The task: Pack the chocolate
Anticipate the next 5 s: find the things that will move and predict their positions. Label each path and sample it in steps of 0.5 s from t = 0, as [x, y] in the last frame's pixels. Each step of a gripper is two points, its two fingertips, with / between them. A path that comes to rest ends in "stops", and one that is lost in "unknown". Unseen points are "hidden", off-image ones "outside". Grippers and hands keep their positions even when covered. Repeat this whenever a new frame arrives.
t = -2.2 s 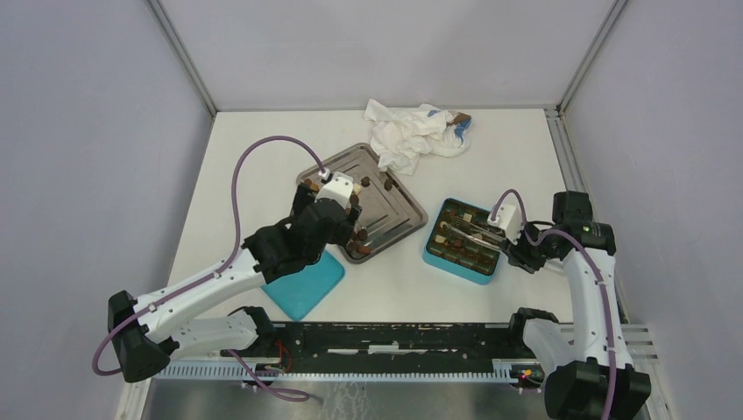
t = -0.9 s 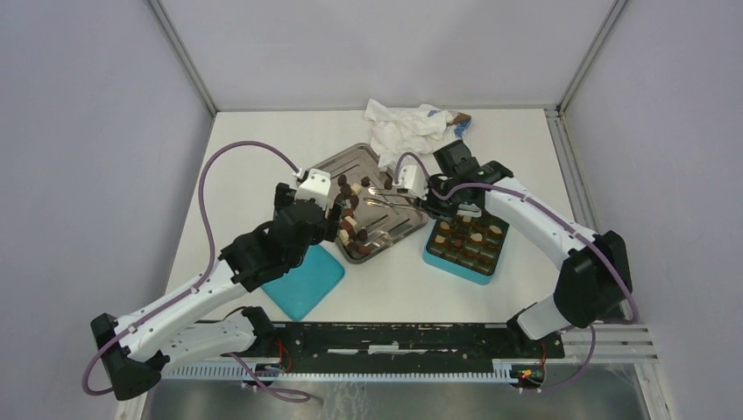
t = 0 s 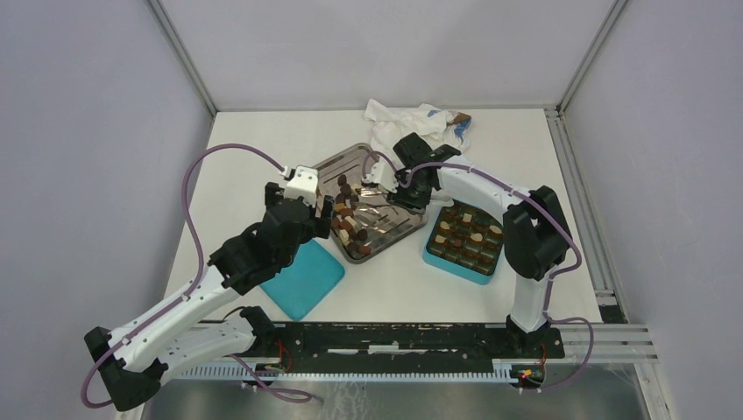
metal tongs: [401, 200] [397, 198] [394, 197] [429, 213] [464, 229] [493, 247] [507, 257] [506, 259] [504, 259] [505, 252] [492, 228]
dark chocolate piece: [353, 201] [353, 201] [353, 201] [381, 204] [411, 210] [442, 225] [458, 234] [458, 239] stops
robot's right gripper: [412, 212]/[415, 200] [409, 210]/[411, 197] [407, 210]/[409, 201] [425, 215]/[427, 204] [478, 240]/[481, 229] [513, 265]/[517, 254] [534, 270]/[539, 259] [533, 276]/[538, 265] [531, 278]/[538, 263] [527, 268]/[533, 253] [491, 237]/[496, 225]

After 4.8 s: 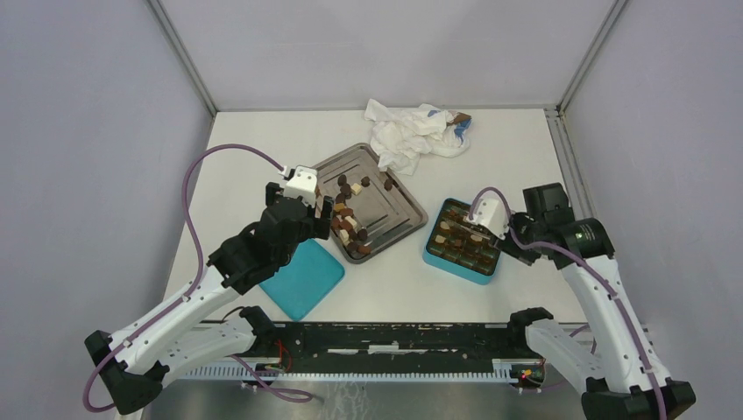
metal tongs: [502, 236] [471, 213] [440, 190] [427, 182] [426, 184] [427, 184] [438, 194] [483, 211] [503, 239] [516, 260] [515, 269]
brown chocolate piece: [388, 184] [388, 184] [388, 184] [388, 184] [388, 183] [387, 180] [386, 179] [429, 192] [451, 218] [465, 240] [465, 249]
robot's right gripper: [512, 251]/[518, 238] [459, 215]/[463, 204] [440, 199]/[444, 189] [435, 195]/[439, 184] [437, 198]/[441, 187] [437, 199]/[441, 190] [443, 205]/[446, 196] [486, 216]/[490, 205] [520, 248]/[524, 237] [551, 263]/[556, 252] [551, 275]/[556, 264]

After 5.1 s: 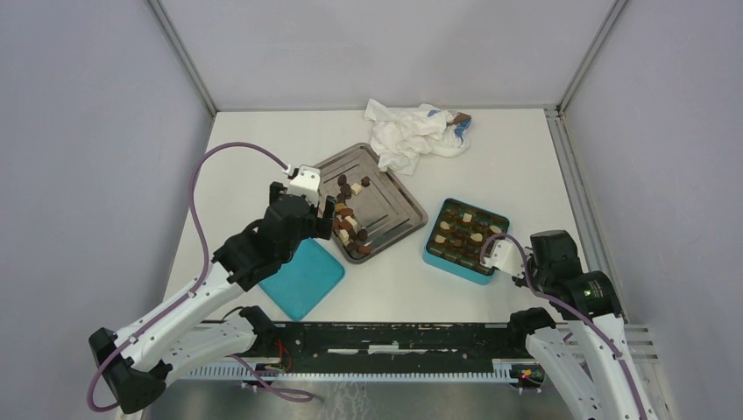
metal tongs: [514, 270] [512, 272] [512, 273] [514, 265] [500, 238] [501, 190] [501, 180] stops
teal chocolate box: [466, 240] [466, 240] [466, 240] [466, 240] [466, 240] [466, 240] [466, 240] [465, 241] [463, 242] [454, 252] [452, 251]
dark chocolate piece: [457, 241] [457, 241] [457, 241] [457, 241] [457, 241] [457, 241] [457, 241] [456, 242] [454, 244] [444, 254] [441, 254]
brown chocolate piece: [464, 251] [463, 253] [463, 253] [463, 253] [463, 253] [463, 253] [463, 253] [462, 254] [461, 255] [450, 267] [447, 266]
robot's left gripper: [295, 203]/[329, 211] [295, 203]/[329, 212] [295, 203]/[329, 212] [295, 203]/[329, 212] [316, 208]/[347, 219] [386, 232]/[401, 234] [429, 210]/[445, 214] [430, 216]/[440, 218] [439, 218]/[439, 218] [421, 227]/[421, 227] [419, 223]/[419, 223]
robot's right gripper: [550, 277]/[554, 266] [546, 282]/[550, 271] [545, 283]/[549, 271] [543, 277]/[548, 264] [513, 254]/[518, 243] [492, 199]/[501, 192] stops

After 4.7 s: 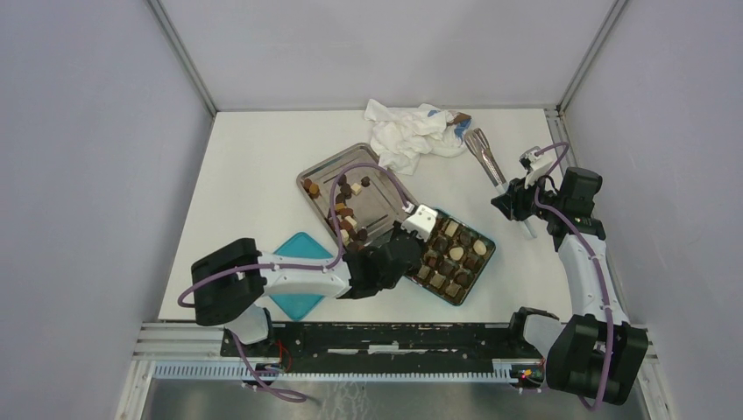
metal tongs: [500, 181] [500, 181] [508, 180] [498, 184] [487, 189] [465, 201] [423, 228] [415, 225] stops
teal chocolate box: [449, 256] [454, 246] [463, 235] [465, 232] stops
dark chocolate piece: [439, 260] [443, 248] [454, 237] [456, 235] [458, 234] [460, 233] hidden [460, 233] [460, 233] hidden hidden
brown chocolate piece: [445, 273] [450, 261] [462, 247] [465, 245] [468, 243] stops
robot's left gripper: [421, 226]/[421, 226] [422, 218]/[422, 218] [435, 213]/[435, 213] [434, 210]/[442, 209] [408, 191]/[427, 193] [313, 188]/[349, 198] [273, 189]/[311, 193] stops
robot's right gripper: [493, 199]/[501, 195] [493, 199]/[501, 195] [500, 197]/[509, 193] [501, 197]/[510, 193] [495, 200]/[504, 194] [456, 214]/[460, 204] [432, 237]/[432, 227] [425, 232]/[426, 220] [426, 236]/[426, 223] [423, 242]/[423, 229] [423, 240]/[423, 231]

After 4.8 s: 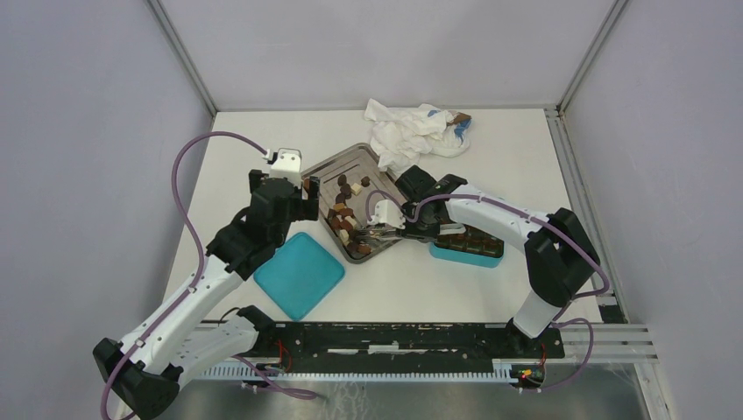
metal tongs: [411, 233] [417, 226] [447, 216] [489, 240] [494, 254] [493, 253] [494, 244] [452, 244] [421, 244] stops
dark chocolate piece: [362, 236] [363, 225] [394, 201] [438, 222] [443, 239] [442, 241] [442, 241] hidden hidden hidden hidden
robot's right gripper: [423, 240]/[423, 232] [425, 233]/[426, 224] [463, 227]/[465, 218] [506, 253]/[510, 243] [515, 266]/[518, 256] [511, 265]/[514, 254] [508, 256]/[511, 244] [471, 244]/[473, 233] [431, 257]/[431, 247] [426, 253]/[426, 241] [424, 255]/[425, 244]

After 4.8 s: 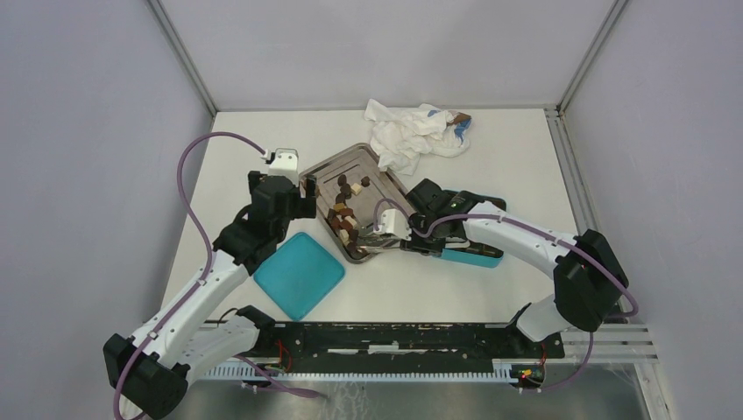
metal tongs: [413, 242] [426, 235] [439, 227] [477, 231] [504, 245] [506, 252] [505, 255] [504, 254] [499, 248] [482, 237] [441, 229]
caramel-brown chocolate piece: [363, 247] [374, 233] [385, 218] [422, 215] [450, 225] [454, 235] [454, 241] stops
robot's right gripper: [424, 253]/[424, 241] [424, 251]/[424, 242] [435, 242]/[436, 233] [493, 238]/[496, 229] [524, 256]/[527, 247] [526, 266]/[530, 257] [525, 268]/[528, 258] [522, 267]/[525, 257] [520, 265]/[524, 254] [493, 251]/[496, 241] [443, 243]/[443, 233]

